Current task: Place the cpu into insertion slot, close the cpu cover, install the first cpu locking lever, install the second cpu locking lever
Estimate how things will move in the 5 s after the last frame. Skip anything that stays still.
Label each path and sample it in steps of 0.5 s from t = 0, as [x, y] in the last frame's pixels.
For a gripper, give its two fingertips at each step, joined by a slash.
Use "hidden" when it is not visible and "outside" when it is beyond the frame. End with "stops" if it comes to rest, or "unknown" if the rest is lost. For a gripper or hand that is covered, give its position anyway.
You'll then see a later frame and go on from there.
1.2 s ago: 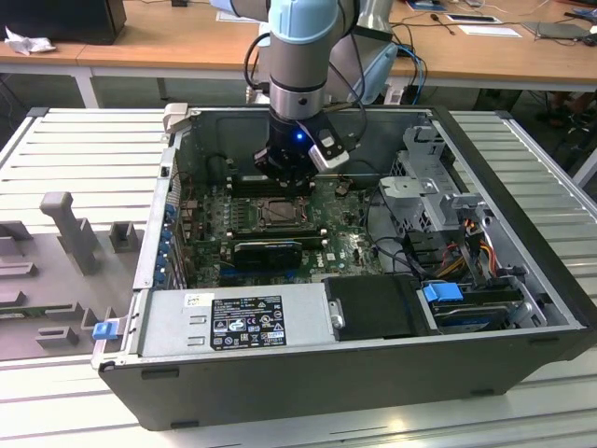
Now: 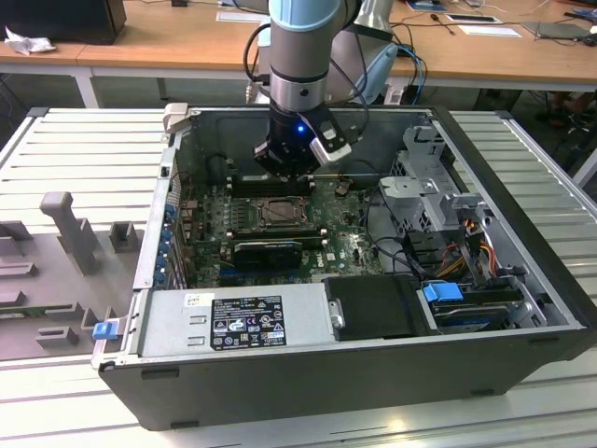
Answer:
gripper: [291, 191]/[291, 191] [291, 193]/[291, 193] [292, 193]/[292, 193] [293, 185]/[292, 185] [293, 186]/[293, 186] [294, 196]/[294, 196] [294, 201]/[293, 201] [294, 207]/[294, 207] [295, 215]/[294, 215] [285, 217]/[285, 218] [274, 218]/[273, 218]

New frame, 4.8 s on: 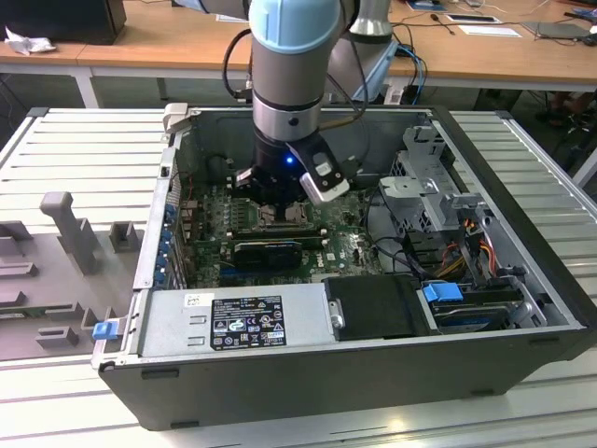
metal CPU locking lever: [288, 219] [284, 221] [281, 223] [280, 224] stops
gripper: [278, 218]/[277, 218] [269, 219]/[268, 219] [267, 224]/[266, 224] [265, 225]/[265, 225] [263, 227]/[262, 227] [258, 227]/[257, 227] [257, 229]/[257, 229] [256, 229]/[256, 229] [256, 224]/[256, 224] stops

